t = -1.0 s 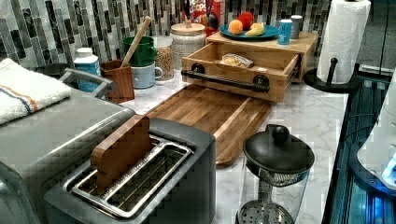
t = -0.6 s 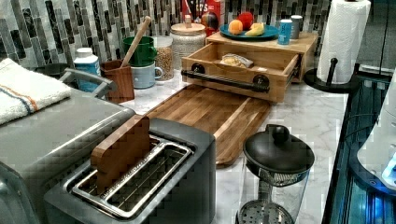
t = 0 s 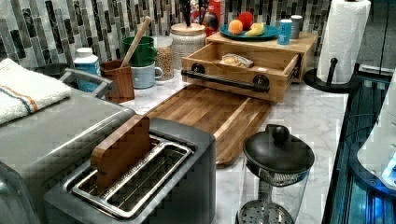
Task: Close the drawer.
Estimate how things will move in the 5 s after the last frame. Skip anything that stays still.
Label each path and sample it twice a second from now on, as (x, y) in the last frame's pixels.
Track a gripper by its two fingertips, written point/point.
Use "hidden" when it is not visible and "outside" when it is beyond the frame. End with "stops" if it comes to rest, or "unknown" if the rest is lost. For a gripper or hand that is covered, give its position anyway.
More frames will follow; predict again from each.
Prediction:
wooden drawer with black handle: (241, 70) (241, 70) (241, 70) (241, 70) (241, 70) (241, 70) (243, 68) (247, 65) (252, 60) (257, 56) (258, 55)
black robot gripper: (187, 28)/(201, 25) (190, 44)/(213, 38) (197, 62)/(204, 59) (195, 81)/(198, 79) (200, 100)/(202, 98) (212, 101)/(214, 99) (223, 97)/(226, 95) (231, 87)/(234, 85) (233, 81)/(235, 79) (238, 75)/(240, 74) (239, 73)/(241, 71)

